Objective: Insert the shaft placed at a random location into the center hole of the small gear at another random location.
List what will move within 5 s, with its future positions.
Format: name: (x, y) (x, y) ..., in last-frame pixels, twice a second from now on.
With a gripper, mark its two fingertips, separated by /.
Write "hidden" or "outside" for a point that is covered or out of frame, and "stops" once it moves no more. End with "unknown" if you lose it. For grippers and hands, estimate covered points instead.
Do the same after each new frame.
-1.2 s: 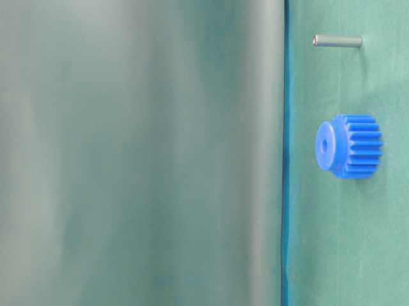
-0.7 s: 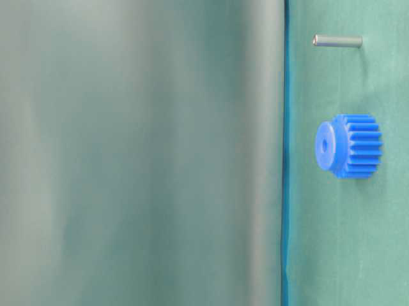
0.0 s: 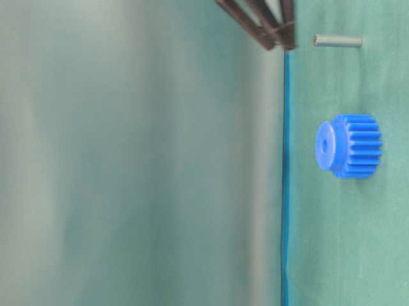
silver metal shaft: (337, 41) (327, 42) (317, 43) (298, 41) (271, 60) (271, 128) (277, 149) (295, 151) (301, 151) (285, 148) (294, 147)
black and white robot gripper: (291, 48)/(270, 48) (291, 51)/(277, 50) (292, 53)/(283, 52) (279, 53)/(275, 52) (251, 72)/(248, 71) (251, 141)/(248, 139) (257, 162)/(254, 160) (276, 167)/(273, 165) (282, 167)/(279, 165) (266, 163)/(263, 162) (275, 162)/(272, 160)

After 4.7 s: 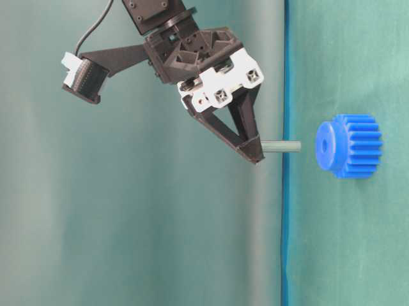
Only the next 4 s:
silver metal shaft: (277, 147) (305, 147) (319, 147) hidden hidden hidden (341, 147) stops
black and white robot gripper: (258, 161)/(254, 160) (287, 163)/(284, 161) (302, 163)/(298, 161) (311, 163)/(302, 160) (321, 163)/(307, 159) (316, 164)/(299, 158) (254, 161)/(246, 157) (234, 124)/(224, 120) (235, 47)/(220, 51)

